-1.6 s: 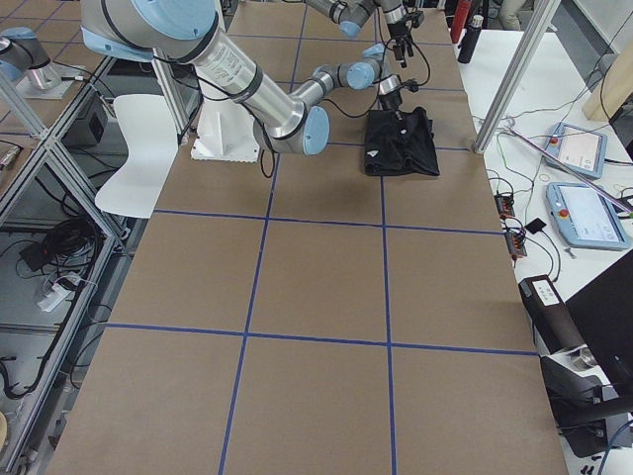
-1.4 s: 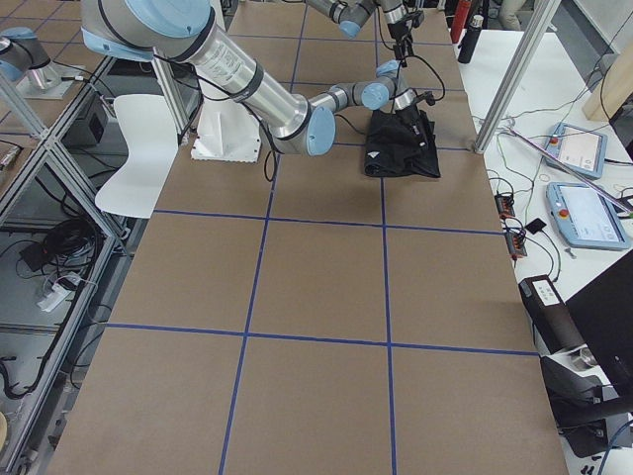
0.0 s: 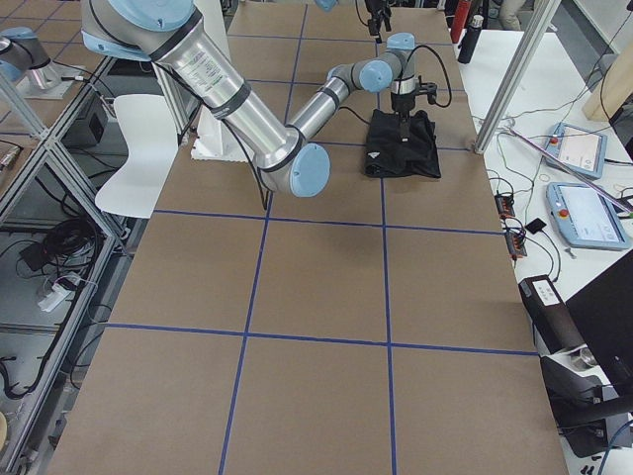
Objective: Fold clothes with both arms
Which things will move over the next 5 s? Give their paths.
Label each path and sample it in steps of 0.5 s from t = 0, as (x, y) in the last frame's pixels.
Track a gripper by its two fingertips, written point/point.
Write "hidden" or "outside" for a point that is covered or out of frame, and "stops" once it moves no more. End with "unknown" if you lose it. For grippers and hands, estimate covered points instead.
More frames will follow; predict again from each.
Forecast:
robot's left gripper: (389, 32)/(380, 43) (385, 1)/(374, 14) outside outside outside outside outside outside stops
robot's right gripper: (404, 132)/(405, 146) (372, 173)/(378, 191) (338, 245)/(346, 271) (297, 309)/(301, 343) (293, 317)/(295, 352) (301, 308)/(304, 342) stops

